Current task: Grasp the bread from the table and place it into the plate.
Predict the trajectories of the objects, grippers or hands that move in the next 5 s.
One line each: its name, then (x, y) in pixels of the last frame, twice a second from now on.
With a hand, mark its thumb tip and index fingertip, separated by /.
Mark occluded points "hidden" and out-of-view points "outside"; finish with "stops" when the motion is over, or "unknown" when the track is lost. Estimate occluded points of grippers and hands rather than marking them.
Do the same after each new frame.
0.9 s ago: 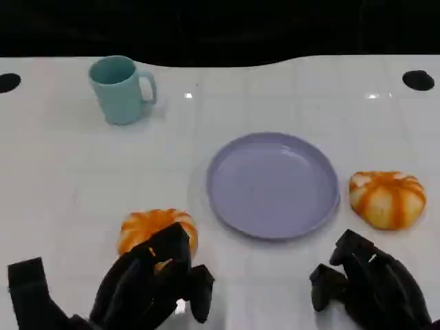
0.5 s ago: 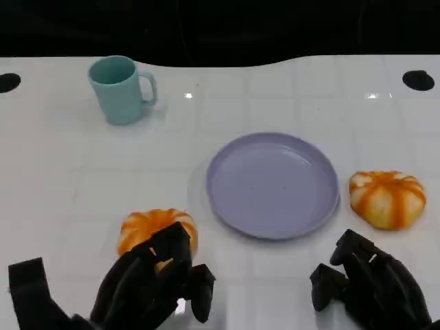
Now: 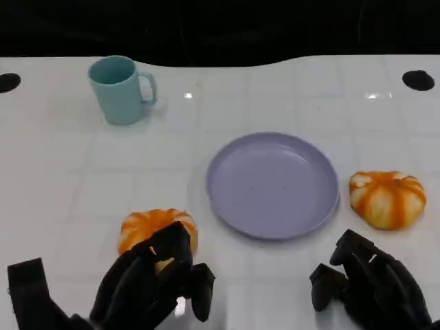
orange striped bread roll: (158, 243) (158, 243) (158, 243) (158, 243) (158, 242) (155, 239) (155, 213) (184, 174) (239, 158) (261, 169) (258, 194)
left robot hand: (202, 319)/(188, 287) (191, 286)/(219, 219) (159, 292)/(195, 198) (152, 287)/(189, 203) (145, 278)/(177, 219) (149, 267)/(171, 219) (156, 236)/(168, 194) (188, 201)/(194, 153) (240, 184)/(251, 136) (259, 192)/(277, 141) (256, 212)/(283, 139)
right robot hand: (318, 309)/(333, 263) (318, 309)/(333, 263) (318, 309)/(333, 263) (319, 309)/(334, 263) (320, 309)/(334, 263) (320, 310)/(335, 264) (320, 310)/(335, 264) (319, 311)/(334, 265) (319, 315)/(333, 269) (317, 318)/(331, 272) (317, 318)/(331, 272)

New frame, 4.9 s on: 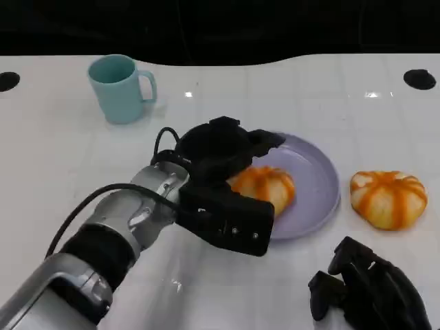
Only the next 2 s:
left robot hand: (255, 211)/(283, 140) (262, 215)/(280, 138) (247, 259)/(259, 201) (232, 304)/(237, 264) (223, 329)/(223, 302)

